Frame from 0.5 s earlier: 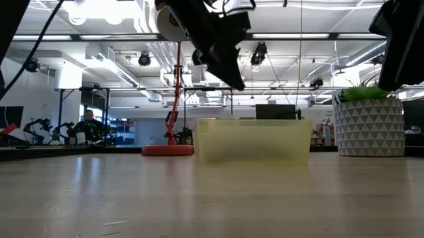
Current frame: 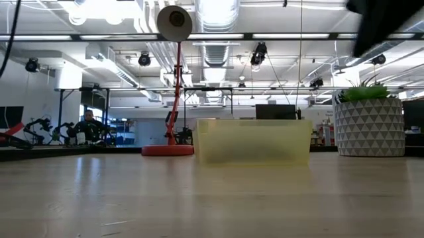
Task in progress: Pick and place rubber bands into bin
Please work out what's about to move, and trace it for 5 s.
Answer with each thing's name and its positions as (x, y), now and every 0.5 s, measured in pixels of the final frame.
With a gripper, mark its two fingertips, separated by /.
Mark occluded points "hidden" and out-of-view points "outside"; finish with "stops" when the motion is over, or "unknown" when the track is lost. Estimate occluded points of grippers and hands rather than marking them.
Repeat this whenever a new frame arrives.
robot's left gripper: outside (151, 12)/outside (137, 40)/(135, 26) (125, 63)/(126, 54) (114, 103)/(114, 97) (116, 81)/(115, 76) (108, 66)/(99, 61) (106, 61)/(96, 55) (107, 64)/(97, 59) (108, 72)/(98, 67) (108, 77)/(99, 72)
robot's right gripper: (367, 53)/(353, 63) (334, 29)/(332, 41) outside/(344, 14) (351, 29)/(353, 41) (351, 28)/(353, 41) (350, 29)/(352, 41) (348, 32)/(350, 44) (348, 32)/(350, 44) (348, 32)/(350, 44) (348, 31)/(350, 43) outside

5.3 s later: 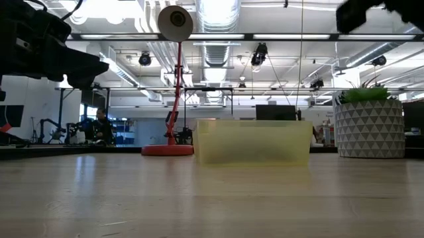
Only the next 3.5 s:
robot's right gripper: outside outside (367, 9)/(346, 25) (354, 30)/(337, 44) (353, 32)/(336, 47) stops

